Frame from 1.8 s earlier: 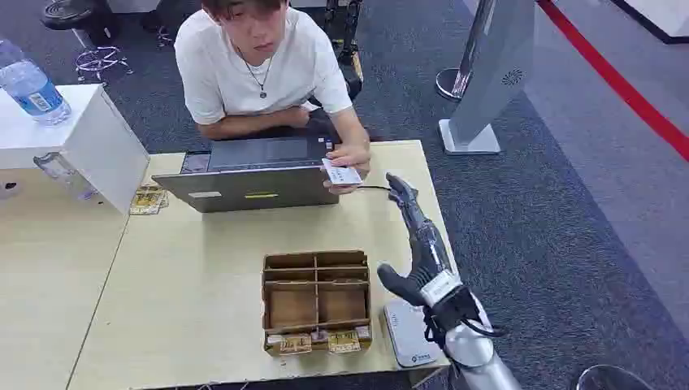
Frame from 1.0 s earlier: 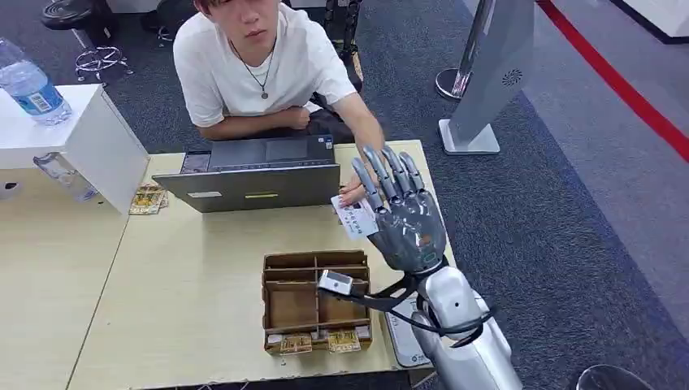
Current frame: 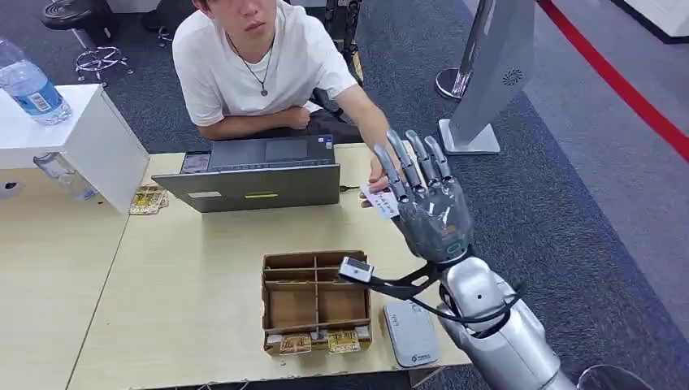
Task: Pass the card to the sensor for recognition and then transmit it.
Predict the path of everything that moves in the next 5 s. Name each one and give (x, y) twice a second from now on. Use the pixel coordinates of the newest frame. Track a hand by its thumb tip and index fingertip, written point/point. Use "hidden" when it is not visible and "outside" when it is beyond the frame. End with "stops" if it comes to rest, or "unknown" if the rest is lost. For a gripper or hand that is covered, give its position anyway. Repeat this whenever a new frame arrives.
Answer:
white ID card: (382, 201) (391, 204) (399, 207) (409, 251) (420, 280) (419, 304) (417, 318) (426, 314) (436, 304) (440, 288) (441, 271)
grey robot hand: (393, 214)/(376, 147) (392, 215)/(383, 175) (392, 217)/(390, 203) (409, 255)/(409, 241) (422, 285)/(420, 272) (424, 306)/(422, 293) (422, 320)/(418, 307) (427, 317)/(423, 304) (435, 309)/(430, 295) (438, 292)/(435, 280) (437, 274)/(435, 264)
human hand on the right: (371, 182)/(364, 194) (350, 149)/(355, 162) (328, 115)/(346, 130) (228, 124)/(230, 141) (198, 126)/(201, 140) (243, 122)/(248, 136) (290, 112)/(298, 126) (293, 112)/(300, 126) (287, 113)/(295, 126) (285, 106)/(298, 118) (292, 108)/(310, 120)

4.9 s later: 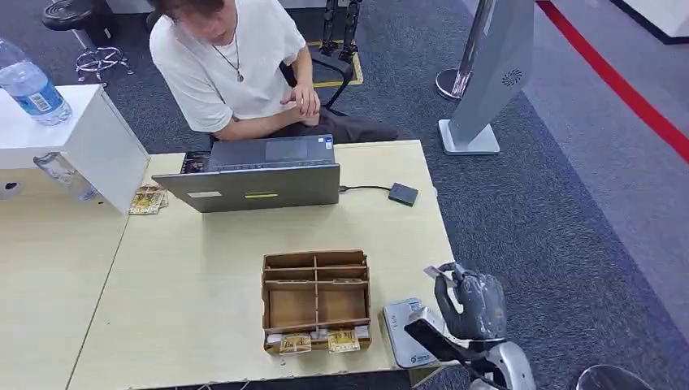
white ID card: (444, 276) (431, 254) (411, 231) (385, 215) (334, 193) (263, 160) (235, 150) stops
grey robot hand: (440, 279)/(439, 268) (421, 256)/(420, 245) (402, 233)/(400, 222) (381, 225)/(382, 197) (367, 245)/(375, 196) (357, 279)/(371, 211) (352, 304)/(362, 232) (355, 313)/(352, 247) (356, 311)/(347, 250) (353, 307)/(343, 251) (350, 302)/(339, 251)
human hand on the right: (283, 101)/(300, 112) (326, 137)/(351, 152) (357, 180)/(385, 190) (363, 203)/(386, 206) (322, 183)/(340, 188) (253, 149)/(266, 156) (224, 134)/(236, 144) (226, 123)/(239, 133) (231, 117)/(243, 127) (235, 119)/(246, 131) (239, 121)/(250, 135)

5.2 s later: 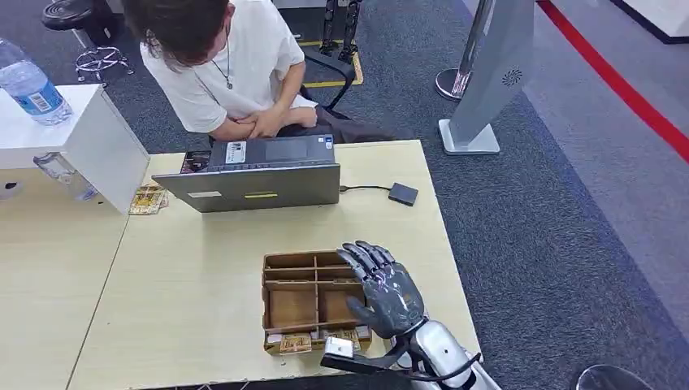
yellow printed card: (348, 282) (348, 282) (348, 282) (348, 282) (344, 276) (348, 251) (337, 223) (326, 197) (317, 180) (313, 169) (267, 148)
grey robot hand: (349, 301)/(338, 251) (350, 297)/(342, 258) (351, 294)/(346, 265) (351, 290)/(350, 269) (352, 282)/(348, 270) (357, 264)/(353, 253) (346, 236)/(343, 224) (334, 210)/(332, 198) (325, 192)/(323, 179) (321, 180)/(319, 164) (313, 205)/(326, 147)
human hand on the right: (241, 122)/(251, 137) (247, 123)/(253, 137) (252, 124)/(255, 138) (256, 125)/(257, 138) (253, 124)/(255, 137) (237, 115)/(241, 128) (213, 127)/(214, 142) (210, 130)/(212, 142) (245, 134)/(256, 137) (290, 160)/(310, 156) (257, 143)/(271, 141)

